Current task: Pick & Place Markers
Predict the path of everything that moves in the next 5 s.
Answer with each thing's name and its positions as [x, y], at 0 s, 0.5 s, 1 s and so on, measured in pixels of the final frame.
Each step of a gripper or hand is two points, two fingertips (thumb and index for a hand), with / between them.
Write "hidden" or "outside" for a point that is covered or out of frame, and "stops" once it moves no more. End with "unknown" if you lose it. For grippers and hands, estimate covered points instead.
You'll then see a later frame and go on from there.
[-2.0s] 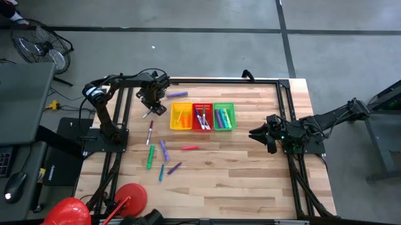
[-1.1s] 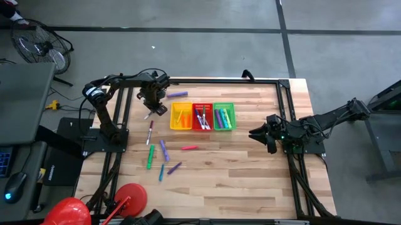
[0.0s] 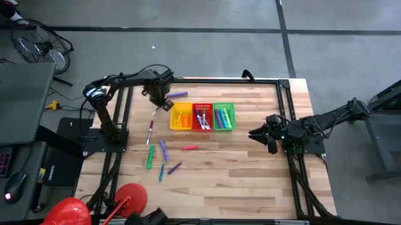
white pen with dark cap: [160, 106] [167, 100] [180, 91] [202, 99] [206, 109] [204, 114] [203, 117] stops
black handheld camera: [147, 224] [154, 223] [170, 224] hidden hidden hidden hidden hidden hidden hidden hidden
robot's left gripper: [160, 105]/[161, 105] [166, 99]/[167, 100] [183, 92]/[184, 92] [203, 102]/[204, 103] [208, 110]/[209, 110] [199, 108]/[200, 108] [200, 114]/[201, 114] [201, 115]/[202, 115] [200, 115]/[204, 115] [202, 113]/[206, 113] [197, 106]/[201, 107]

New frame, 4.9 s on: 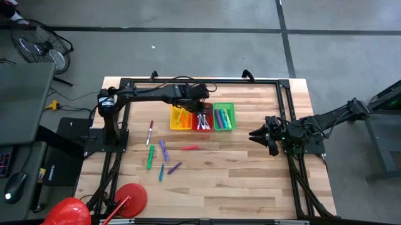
purple marker: hidden hidden [177, 94] [177, 94] [177, 94] [177, 94] [177, 94] [178, 94] [179, 93] [181, 91] [186, 86]
black handheld camera: hidden hidden [177, 223] [170, 214] [168, 210] [169, 209] [168, 207] [166, 206] [170, 207] [174, 207] [179, 207]
hand on the left: outside outside outside [153, 209]/[162, 216] [153, 203]/[161, 210] [155, 201]/[162, 209] [153, 201]/[161, 209] [152, 203]/[159, 209] [155, 204]/[163, 210] [158, 205]/[166, 211] [161, 208]/[169, 212]
robot's left gripper: [199, 108]/[203, 109] [193, 99]/[196, 101] [185, 90]/[187, 93] [176, 87]/[178, 95] [177, 85]/[178, 93] [176, 91]/[176, 98] [176, 92]/[177, 100] [176, 93]/[176, 98] [178, 97]/[178, 99] [177, 96]/[178, 97] [182, 86]/[182, 88]
robot's right gripper: [249, 139]/[249, 135] [249, 138]/[249, 135] [249, 135]/[249, 132] [249, 129]/[250, 126] stops

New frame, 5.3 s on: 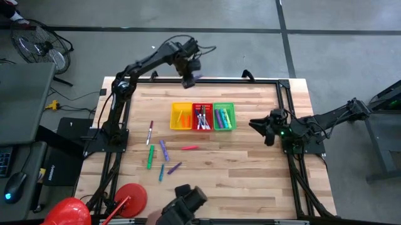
purple marker: [192, 79] [222, 81] [241, 85] [242, 84] [243, 84] [244, 84] [244, 86] [237, 93] [229, 102] [226, 109] [225, 114]
black handheld camera: [183, 206] [219, 224] hidden hidden hidden hidden hidden [203, 224] [202, 224] [186, 224] [171, 224]
robot's left gripper: [192, 79]/[193, 81] [221, 81]/[221, 83] [240, 87]/[241, 89] [242, 86]/[242, 88] [243, 85]/[244, 87] [244, 83]/[244, 86] [228, 81]/[231, 88] [213, 73]/[216, 79] [217, 80]/[219, 85] [206, 71]/[208, 75] [198, 71]/[199, 75]
robot's right gripper: [249, 124]/[250, 121] [251, 110]/[253, 106] [250, 96]/[252, 90] [243, 85]/[245, 78] [238, 83]/[238, 78] [240, 78]/[241, 76] [241, 77]/[242, 76] [230, 89]/[230, 88] [222, 99]/[222, 98] [220, 105]/[221, 105] [219, 110]/[221, 109]

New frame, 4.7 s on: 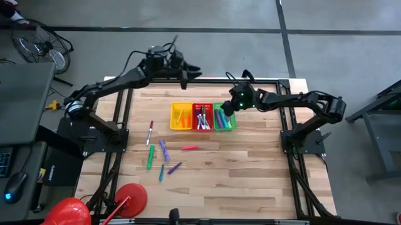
purple marker: [226, 111] [224, 116] stops
black handheld camera: [175, 224] [169, 224] [166, 224] [166, 224] hidden hidden hidden hidden hidden hidden hidden
robot's left gripper: [201, 70]/[202, 74] [197, 67]/[198, 71] [194, 68]/[195, 72] [189, 78]/[191, 81] [176, 95]/[181, 98] [165, 121]/[170, 122] [152, 137]/[158, 137] [148, 147]/[154, 148] [147, 155]/[153, 156] [148, 157]/[154, 158] [147, 159]/[153, 160]
robot's right gripper: [220, 106]/[221, 106] [220, 111]/[221, 111] [219, 110]/[222, 108] [233, 89]/[236, 87] [250, 91]/[251, 87] [254, 98]/[255, 94] [254, 102]/[254, 97] [254, 103]/[254, 99] [254, 105]/[254, 101] stops

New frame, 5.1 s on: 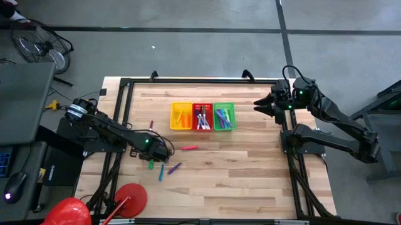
green marker: [152, 157] [153, 157] [153, 157] [155, 158] [166, 155] [186, 130] [209, 100] [213, 100] stops
robot's left gripper: [147, 159]/[153, 160] [149, 160]/[152, 160] [151, 159]/[153, 160] [153, 159]/[155, 160] [157, 150]/[159, 151] [187, 118]/[189, 119] [210, 101]/[212, 102] [217, 101]/[219, 103] stops
robot's right gripper: [254, 108]/[254, 104] [254, 108]/[254, 104] [254, 108]/[254, 104] [254, 108]/[254, 104] [254, 107]/[254, 103] [247, 102]/[245, 97] [239, 97]/[237, 92] [236, 100]/[232, 95] [234, 99]/[230, 93] [229, 98]/[225, 93] [224, 103]/[220, 97]

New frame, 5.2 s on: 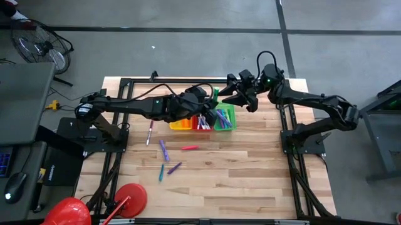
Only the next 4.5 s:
green marker: [214, 98] [216, 101] [220, 103] [221, 103] [221, 103] [222, 104] [223, 105] [223, 105] [223, 105] [223, 100]
robot's left gripper: [217, 102]/[218, 103] [217, 102]/[219, 103] [221, 104]/[223, 105] [223, 103]/[224, 105] [223, 105]/[225, 106] [223, 105]/[225, 107] [224, 107]/[226, 109] [224, 108]/[226, 110] [224, 107]/[227, 111] [212, 104]/[217, 110]
robot's right gripper: [222, 100]/[218, 95] [229, 96]/[225, 91] [223, 97]/[219, 91] [227, 102]/[222, 97] [226, 103]/[221, 97] [224, 104]/[219, 99] [221, 107]/[217, 103] [219, 105]/[218, 103] [219, 104]/[218, 102] [220, 97]/[219, 95]

